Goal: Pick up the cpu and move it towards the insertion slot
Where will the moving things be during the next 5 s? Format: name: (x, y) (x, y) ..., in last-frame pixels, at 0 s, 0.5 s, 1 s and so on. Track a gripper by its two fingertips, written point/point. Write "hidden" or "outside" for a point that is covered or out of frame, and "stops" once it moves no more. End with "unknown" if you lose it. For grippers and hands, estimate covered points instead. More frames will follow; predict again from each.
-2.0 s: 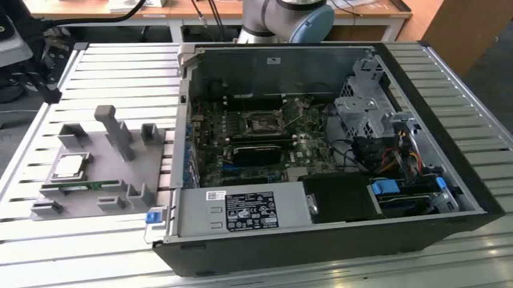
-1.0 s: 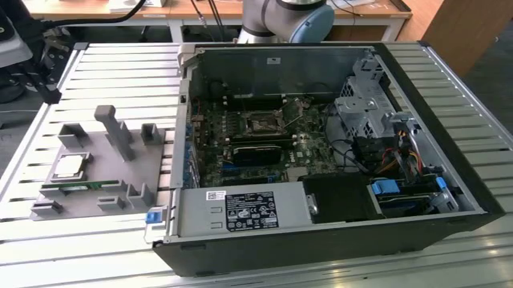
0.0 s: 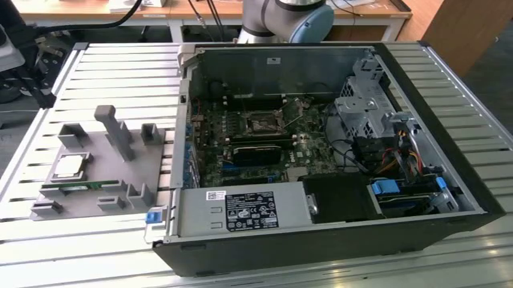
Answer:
black robot gripper: (46, 107)/(53, 102) (44, 109)/(51, 104) (42, 112)/(50, 106) (38, 114)/(46, 110) (33, 116)/(42, 113) (29, 118)/(38, 117) (26, 121)/(42, 121) (22, 124)/(50, 123) (20, 126)/(56, 124) (18, 129)/(61, 126) (19, 132)/(63, 129)

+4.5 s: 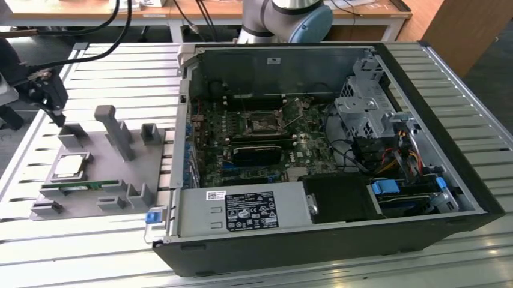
black robot gripper: (18, 129)/(61, 126) (19, 132)/(63, 129) (21, 135)/(65, 132) (23, 138)/(67, 135) (25, 140)/(68, 137) (26, 141)/(69, 139) (28, 143)/(70, 141) (30, 145)/(71, 142) (31, 147)/(73, 144) stops

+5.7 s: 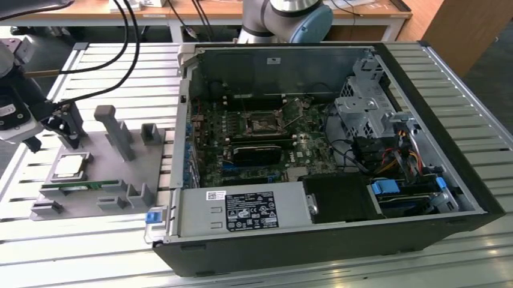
black robot gripper: (36, 152)/(76, 148) (37, 153)/(77, 150) (39, 155)/(78, 152) (41, 157)/(79, 154) (42, 159)/(80, 155) (43, 161)/(82, 157) (44, 163)/(83, 159) (45, 165)/(84, 161) (46, 166)/(84, 162) stops

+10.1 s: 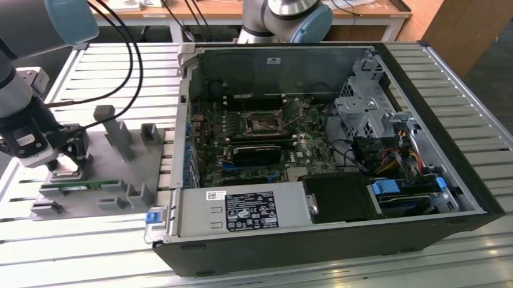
silver square CPU: (67, 163) (65, 162) (64, 160) (62, 159) (61, 157) stops
black robot gripper: (53, 170)/(81, 165) (51, 168)/(80, 164) (50, 167)/(79, 163) (49, 166)/(78, 162) (48, 165)/(77, 161) stops

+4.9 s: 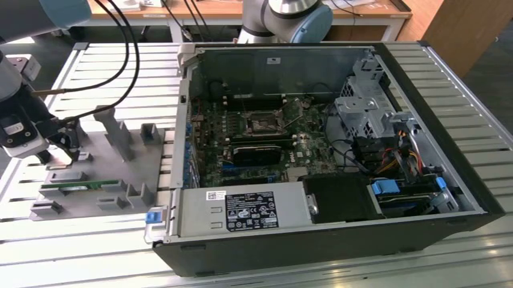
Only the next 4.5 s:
silver square CPU: (59, 155) (58, 155) (57, 154) (56, 152) (54, 150) (52, 148) (51, 146) (50, 145) stops
black robot gripper: (46, 162)/(75, 159) (45, 162)/(75, 159) (43, 161)/(74, 158) (42, 159)/(72, 156) (40, 157)/(71, 154) (38, 155)/(70, 153) (37, 154)/(68, 151) (36, 152)/(67, 149) stops

